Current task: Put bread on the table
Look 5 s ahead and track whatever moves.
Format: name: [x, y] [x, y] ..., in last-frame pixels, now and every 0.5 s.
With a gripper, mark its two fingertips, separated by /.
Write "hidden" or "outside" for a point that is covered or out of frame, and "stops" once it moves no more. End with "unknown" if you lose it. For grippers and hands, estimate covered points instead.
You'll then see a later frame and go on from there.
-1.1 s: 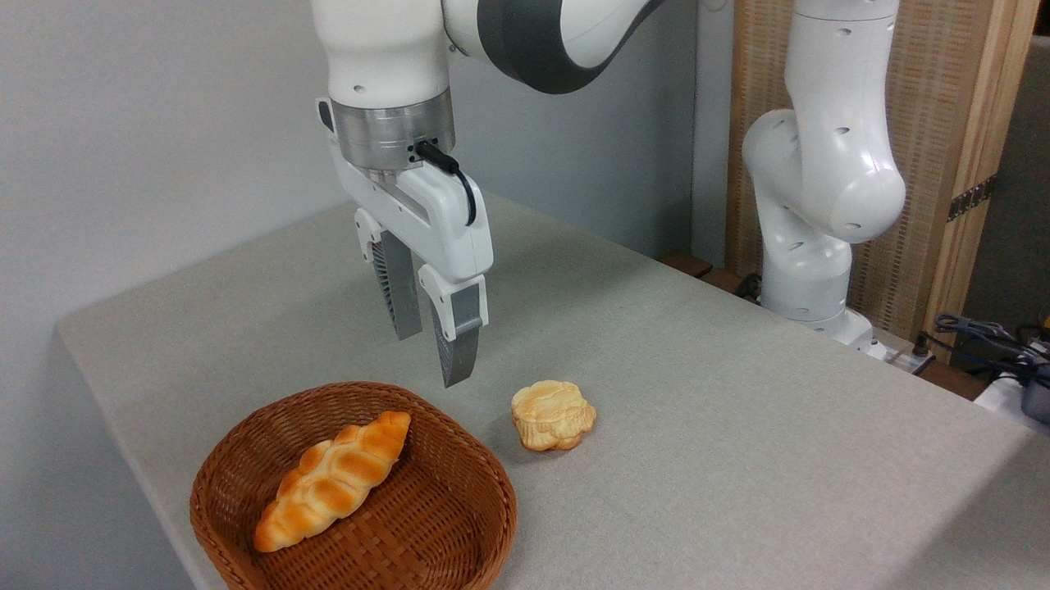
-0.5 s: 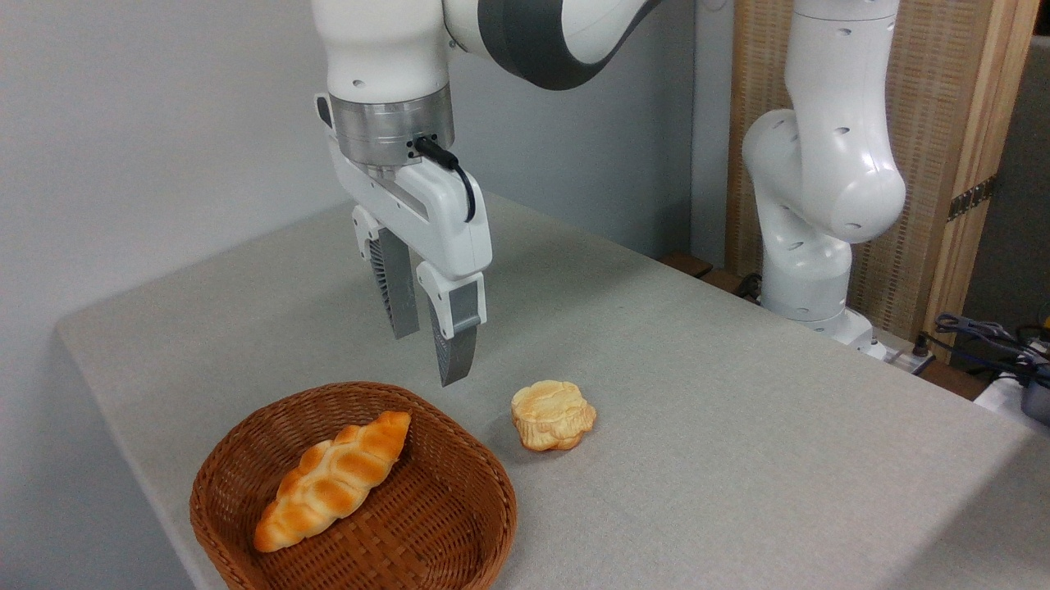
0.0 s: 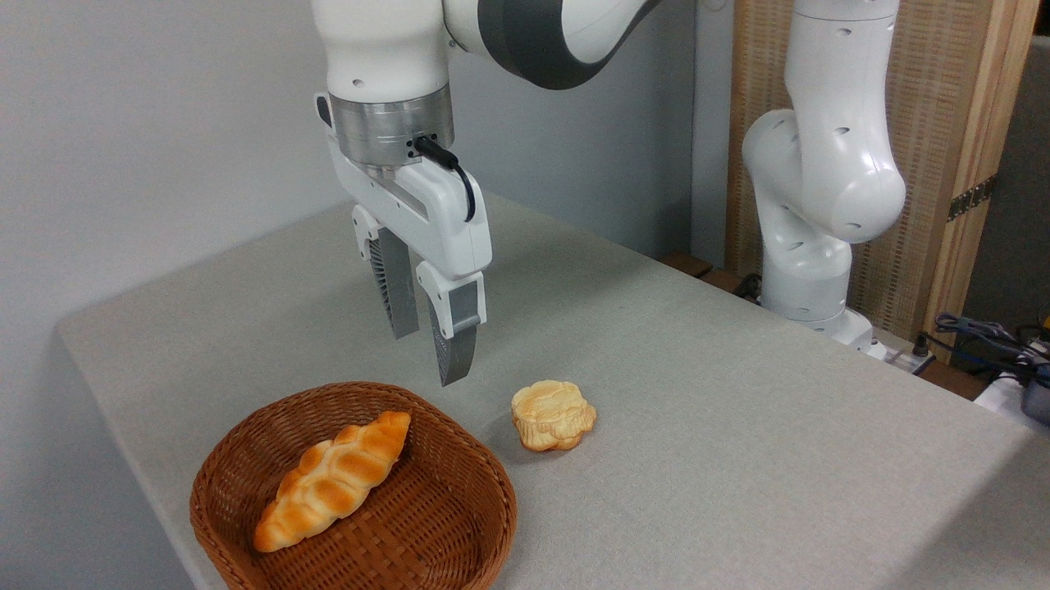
robot gripper: [404, 333]/[454, 379] [404, 333]/[454, 379] [400, 333]/[450, 379] [380, 350]/[429, 397] [342, 393]/[390, 445] [330, 429]/[372, 480] [327, 436]/[367, 487] [330, 445]/[371, 496] [330, 446]/[369, 497] [328, 443]/[367, 494] [331, 448]/[363, 489]

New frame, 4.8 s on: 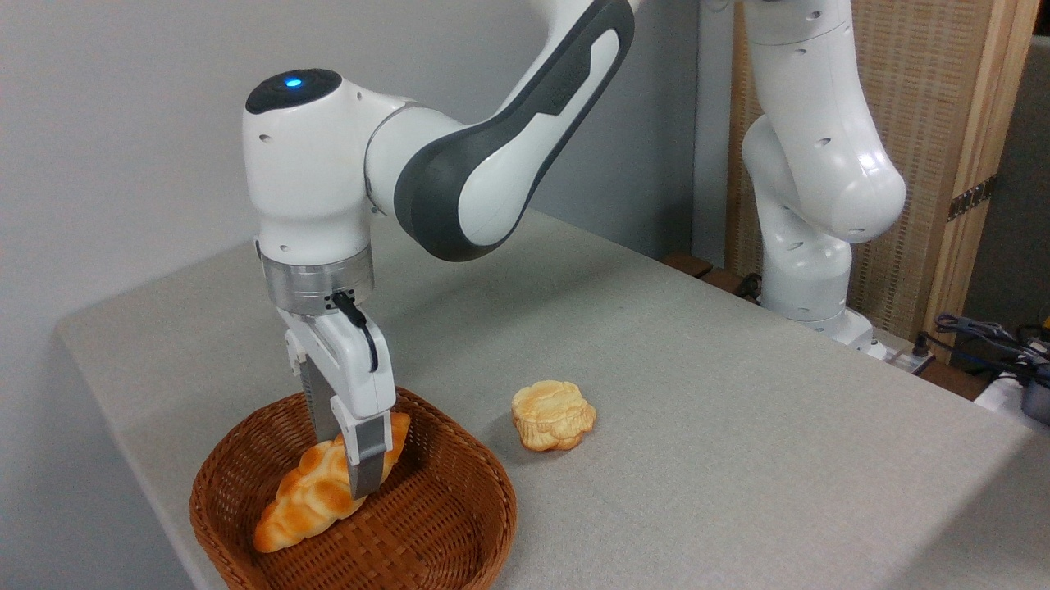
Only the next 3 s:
braided golden bread loaf: [331, 482] [331, 483] [326, 487] [391, 414] [456, 341] [497, 339] [531, 354]
robot gripper: [328, 442]/[366, 493] [335, 457]/[358, 483] [331, 457]/[349, 475] [393, 387]/[410, 402] [455, 317]/[470, 329] [462, 298]/[488, 322] [454, 292]/[494, 332]

